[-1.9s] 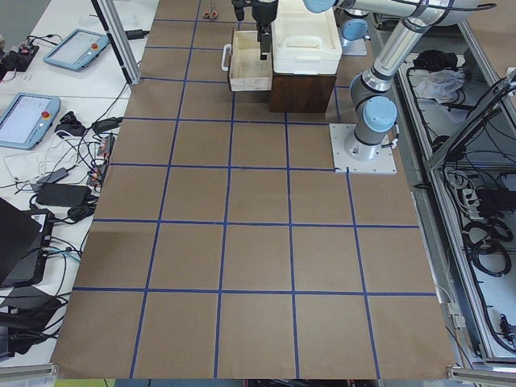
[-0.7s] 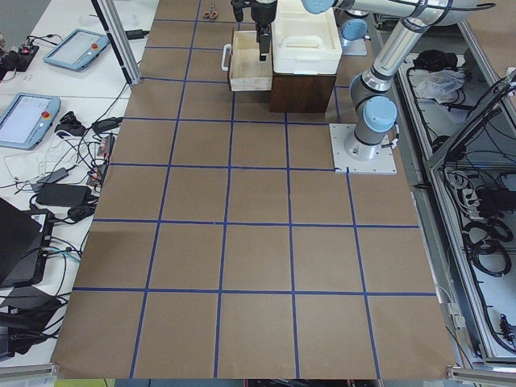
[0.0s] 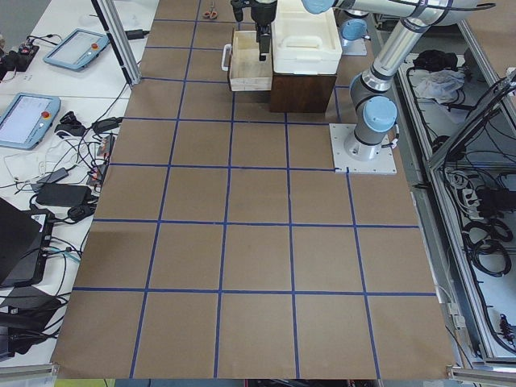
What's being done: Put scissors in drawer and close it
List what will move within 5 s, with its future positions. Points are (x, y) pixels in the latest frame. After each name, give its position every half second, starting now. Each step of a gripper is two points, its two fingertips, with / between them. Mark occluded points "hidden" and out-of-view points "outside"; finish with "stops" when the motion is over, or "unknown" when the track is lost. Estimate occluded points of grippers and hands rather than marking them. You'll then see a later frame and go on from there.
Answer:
robot's right gripper: outside outside outside outside outside outside outside outside (219, 2)/(205, 0) (219, 8)/(205, 7) (219, 10)/(206, 9)

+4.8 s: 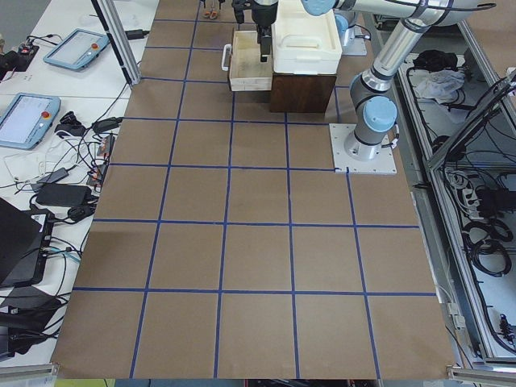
orange-handled scissors: (211, 11) (211, 11) (211, 11) (211, 8) (211, 2) (216, 7) (224, 20) (233, 32) (241, 41) (245, 46) (247, 49)
robot's right gripper: (219, 9)/(205, 8) (219, 11)/(206, 10) (215, 11)/(209, 10) (214, 4)/(209, 4) outside outside (223, 8)/(217, 8) (235, 28)/(229, 29) (244, 39)/(238, 40) (250, 43)/(244, 44) (253, 45)/(247, 46)

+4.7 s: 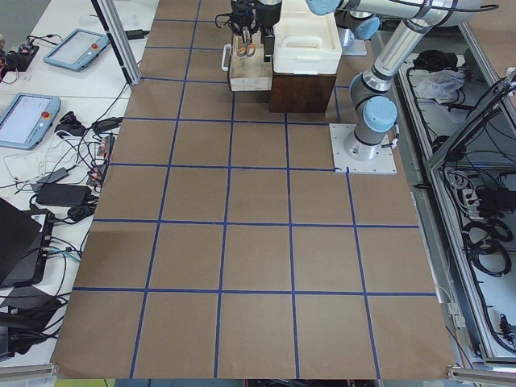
orange-handled scissors: (246, 47) (248, 51) (251, 55) (252, 59) (252, 62) stops
robot's left gripper: (267, 62)/(263, 45) (267, 63)/(264, 46) (268, 63)/(264, 47) (268, 63)/(264, 46) (269, 63)/(265, 46) (266, 65)/(263, 49) (251, 61)/(249, 44) (227, 53)/(228, 37) (216, 55)/(219, 39) (204, 60)/(207, 45) (203, 68)/(205, 54)
robot's right gripper: (251, 44)/(245, 44) (254, 46)/(248, 47) (256, 51)/(250, 52) (257, 54)/(251, 55) (259, 49)/(245, 51) (249, 24)/(233, 19) (234, 7)/outside (227, 3)/outside outside outside outside

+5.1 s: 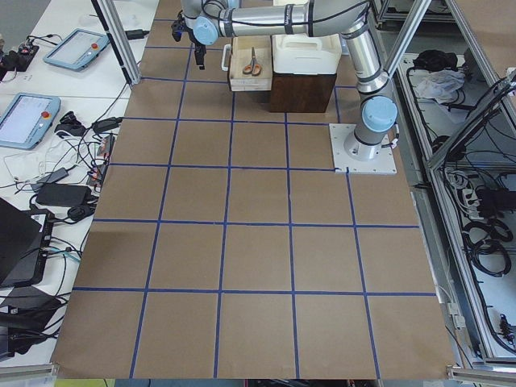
orange-handled scissors: (252, 65) (252, 65) (252, 65) (252, 65) (253, 65) (255, 65) (256, 65) (259, 65) (264, 65) (267, 65) hidden
wooden drawer with white handle: (250, 60) (250, 60) (250, 60) (250, 60) (251, 60) (252, 60) (254, 60) (257, 60) (262, 61) (267, 61) (273, 61)
robot's left gripper: (203, 69)/(204, 55) (207, 74)/(207, 60) (211, 76)/(211, 63) (217, 78)/(217, 64) (220, 77)/(220, 63) (222, 75)/(222, 61) (224, 75)/(225, 61) (228, 75)/(228, 62) (233, 76)/(233, 62) (238, 76)/(237, 62) (244, 76)/(243, 62)

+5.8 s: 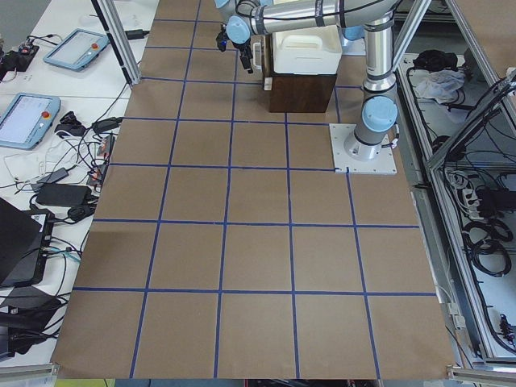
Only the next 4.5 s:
robot's left gripper: (251, 73)/(251, 60) (257, 73)/(257, 59) (259, 74)/(259, 60) (262, 75)/(262, 62) (253, 69)/(253, 56) (241, 66)/(240, 52) (243, 54)/(241, 39) (241, 52)/(240, 36) stops

